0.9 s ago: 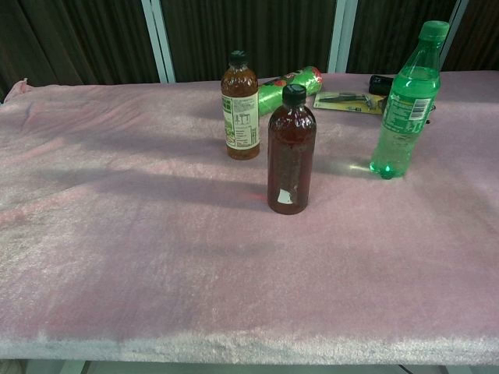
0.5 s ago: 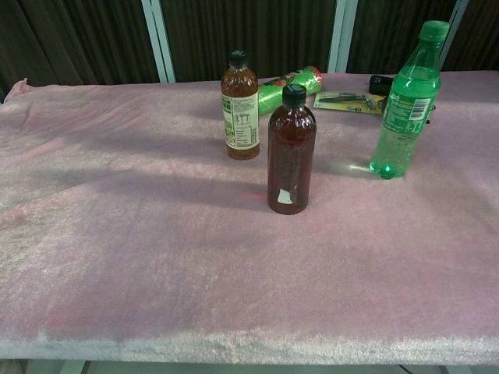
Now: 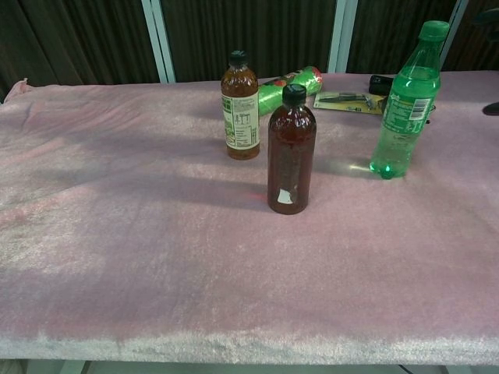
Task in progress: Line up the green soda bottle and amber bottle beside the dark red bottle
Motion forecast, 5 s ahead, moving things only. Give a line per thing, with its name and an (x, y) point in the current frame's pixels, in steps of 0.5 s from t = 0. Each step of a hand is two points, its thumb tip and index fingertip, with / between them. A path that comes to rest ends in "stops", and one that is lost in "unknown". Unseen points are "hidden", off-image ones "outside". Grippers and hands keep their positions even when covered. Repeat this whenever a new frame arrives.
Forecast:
green soda bottle: (408, 104) (408, 104) (410, 103) (403, 96) (377, 93) (361, 112) (359, 124) (363, 128) stops
right robot hand: (483, 110)/(476, 19) (419, 110)/(413, 47) (394, 104)/(389, 80) (378, 87)/(376, 88) (346, 81)/(349, 75) (328, 103)/(334, 93) (329, 121)/(324, 92) (344, 116)/(331, 61) (408, 112)/(382, 30) outside outside

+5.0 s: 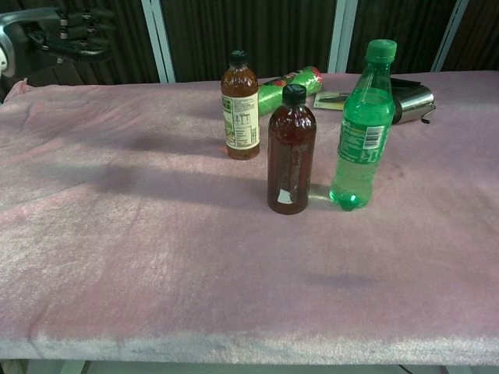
amber bottle with pale label: (241, 108) (241, 108) (241, 108) (243, 108) (244, 107) (228, 69) (205, 106) (216, 135) (230, 148) (235, 153) (235, 155)
left robot hand: (110, 53)/(112, 15) (173, 82)/(171, 48) (219, 99)/(216, 66) (249, 110)/(244, 79) (252, 107)/(247, 82) (232, 69)/(223, 45) (208, 109)/(201, 77) (218, 140)/(212, 104) (233, 154)/(228, 117) (233, 160)/(230, 115) (229, 157)/(225, 104)

